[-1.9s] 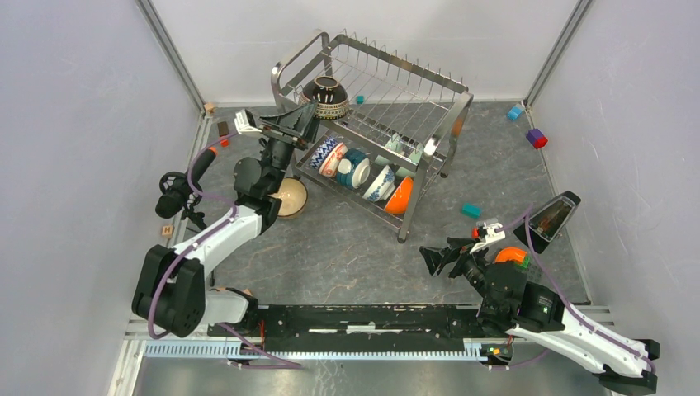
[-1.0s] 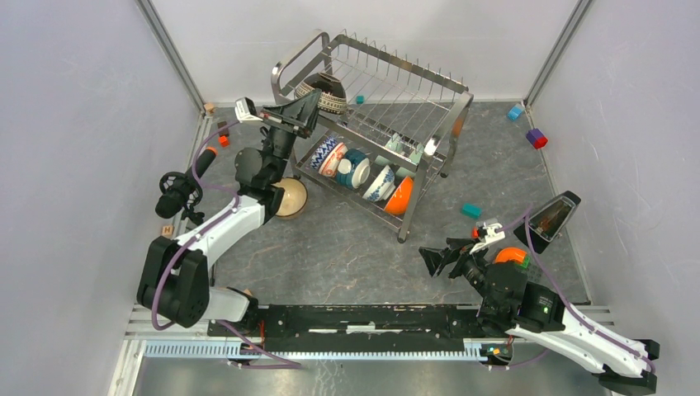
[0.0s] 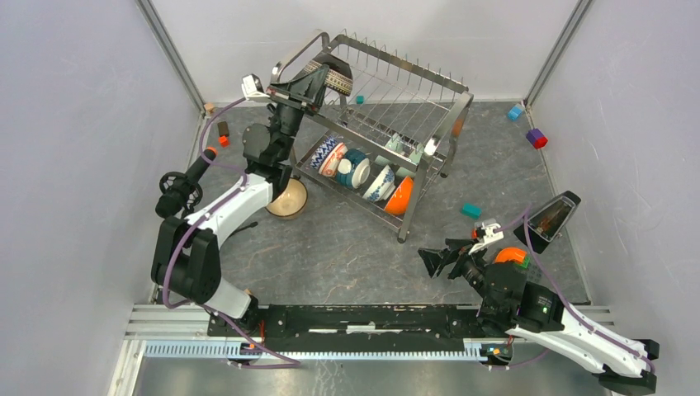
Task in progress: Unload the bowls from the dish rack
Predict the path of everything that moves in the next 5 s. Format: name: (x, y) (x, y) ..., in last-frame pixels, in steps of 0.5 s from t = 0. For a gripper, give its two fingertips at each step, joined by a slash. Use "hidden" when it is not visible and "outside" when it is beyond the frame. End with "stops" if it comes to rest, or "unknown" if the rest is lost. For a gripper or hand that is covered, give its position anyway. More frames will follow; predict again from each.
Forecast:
dark patterned bowl: (329, 75) (338, 65) (330, 66) (345, 131) (334, 181) (322, 230) (326, 247) (332, 250) (344, 261) (351, 268) (362, 281)
robot's left gripper: (328, 66)/(327, 65) (339, 59)/(339, 58) (331, 63)/(330, 64) (353, 132)/(353, 133) (338, 198)/(340, 199) (333, 245)/(335, 247) (337, 264)/(338, 266) (339, 275)/(340, 278) (345, 287)/(346, 290) (345, 290)/(344, 293) (348, 301)/(346, 303)
robot's right gripper: (419, 249)/(444, 240) (418, 249)/(443, 240) (418, 249)/(443, 240) (419, 248)/(445, 239) (429, 241)/(456, 231) (437, 240)/(466, 228) (431, 249)/(459, 234) (428, 260)/(456, 243) (424, 271)/(450, 255) (403, 272)/(427, 259) (397, 275)/(417, 263)

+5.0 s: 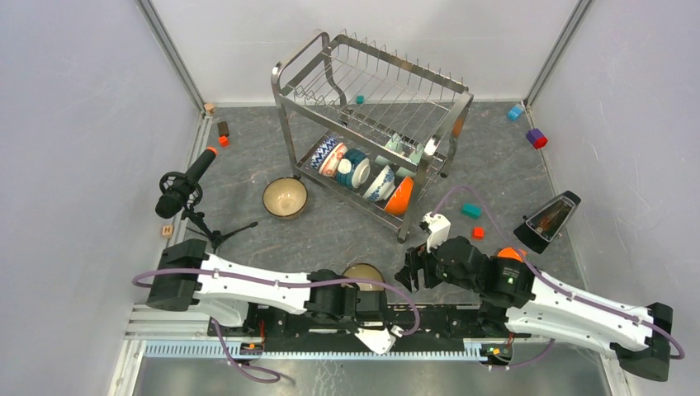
dark patterned bowl: (363, 282) (380, 288) (384, 288) (388, 288) (399, 290) (405, 285) (405, 281) stops
robot's left gripper: (350, 302)/(349, 304) (368, 306)/(366, 308) (370, 306)/(369, 308) (378, 306)/(374, 313) (392, 281)/(381, 316) (385, 273)/(406, 302) (377, 269)/(399, 272) (374, 271)/(388, 272) (380, 274)/(386, 274) stops
robot's right gripper: (396, 275)/(416, 264) (392, 278)/(408, 269) (396, 286)/(405, 280) (399, 284)/(399, 284) (410, 279)/(411, 279) (416, 272)/(416, 272) (417, 272)/(417, 272) (416, 272)/(416, 272) (416, 272)/(416, 272) (414, 272)/(416, 271) (396, 273)/(422, 261)

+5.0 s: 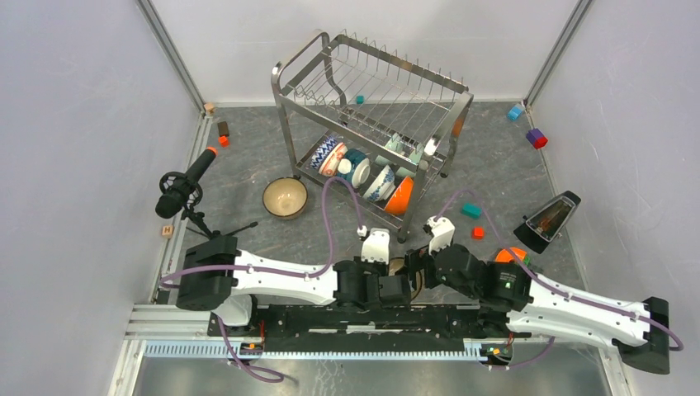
dark patterned bowl: (401, 279) (374, 247) (337, 215) (313, 199) (291, 190) (288, 191) (286, 191) (285, 188) (286, 191) stops
robot's left gripper: (378, 274)/(381, 274) (351, 242)/(354, 242) (314, 214)/(317, 214) (294, 204)/(296, 203) (271, 198)/(273, 197) (271, 202)/(273, 201) (270, 202)/(272, 200) (271, 198)/(272, 197) (270, 203)/(272, 202) (269, 204)/(275, 198) (264, 200)/(274, 191)
robot's right gripper: (397, 273)/(422, 260) (412, 257)/(436, 248) (402, 263)/(425, 251) (395, 272)/(418, 259) stops

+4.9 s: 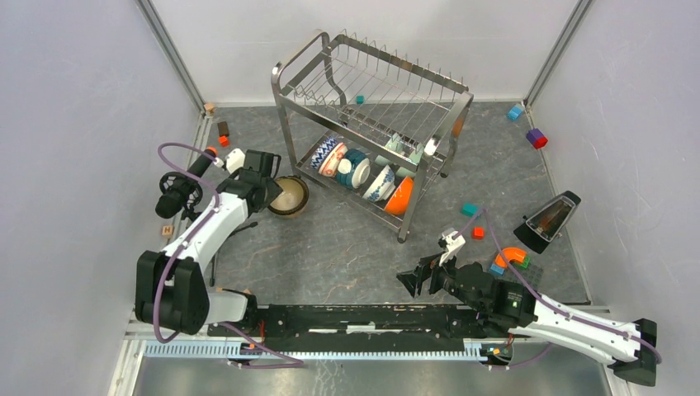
robot's left gripper: (265, 200)/(274, 192) (265, 200)/(274, 192) (282, 198)/(305, 187) (310, 216)/(335, 221) (308, 215)/(333, 223) (310, 218)/(335, 226) (311, 218)/(336, 227) (310, 218)/(336, 227) (312, 218)/(337, 227) (320, 207)/(347, 217) (345, 196)/(369, 211)
robot's right gripper: (397, 275)/(419, 261) (398, 275)/(420, 261) (403, 266)/(426, 251) (412, 243)/(441, 230) (408, 225)/(439, 214) (407, 203)/(436, 194) (403, 195)/(420, 189) (401, 193)/(409, 190) (403, 197)/(432, 188) (417, 206)/(449, 193) (433, 220)/(464, 210)

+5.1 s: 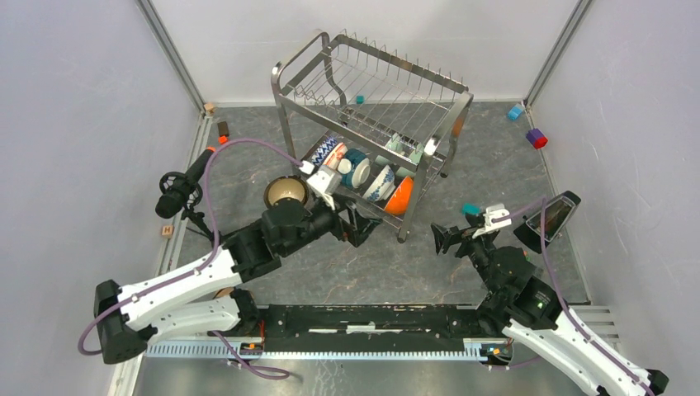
metal dish rack: (372, 131) (372, 131) (372, 131) (372, 131) (372, 131) (373, 130) (377, 123) (381, 118) (381, 118) (381, 116) (382, 112)
robot's left gripper: (357, 200)/(381, 218) (363, 204)/(387, 222) (380, 197)/(403, 219) (403, 195)/(426, 218) (411, 183)/(429, 198) (419, 185)/(426, 190) (438, 168)/(445, 174) (431, 158)/(451, 172) (383, 175)/(410, 194) (331, 194)/(360, 210) (319, 203)/(348, 217)
robot's right gripper: (433, 223)/(464, 214) (431, 227)/(461, 222) (429, 229)/(458, 225) (426, 232)/(454, 228) (427, 230)/(456, 224) (427, 228)/(456, 223) (430, 227)/(459, 223) (434, 226)/(463, 223) (429, 214)/(458, 212) (434, 185)/(460, 187) (442, 172)/(467, 175)

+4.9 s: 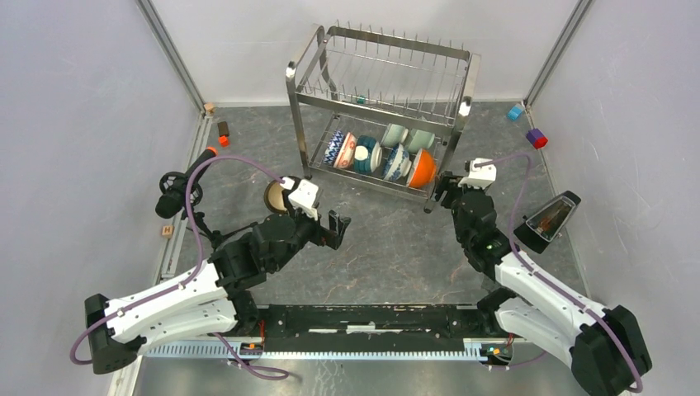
metal dish rack: (382, 114) (384, 108) (385, 107) (385, 107) (385, 107) (385, 107) (387, 108) (394, 114) (402, 120) stops
robot's left gripper: (320, 203)/(349, 217) (320, 205)/(349, 219) (306, 191)/(339, 199) (295, 145)/(327, 143) (300, 129)/(327, 127) (304, 124)/(314, 123) (306, 125)/(313, 125) (318, 144)/(326, 144) (323, 162)/(333, 163) (306, 184)/(332, 185) (340, 222)/(369, 229)
robot's right gripper: (440, 175)/(464, 177) (443, 161)/(467, 165) (443, 156)/(467, 161) (448, 166)/(477, 172) (444, 190)/(472, 192) (438, 203)/(464, 202) (440, 204)/(467, 204) (444, 197)/(473, 198) (435, 205)/(462, 205) (425, 209)/(450, 204) (424, 228)/(448, 223)

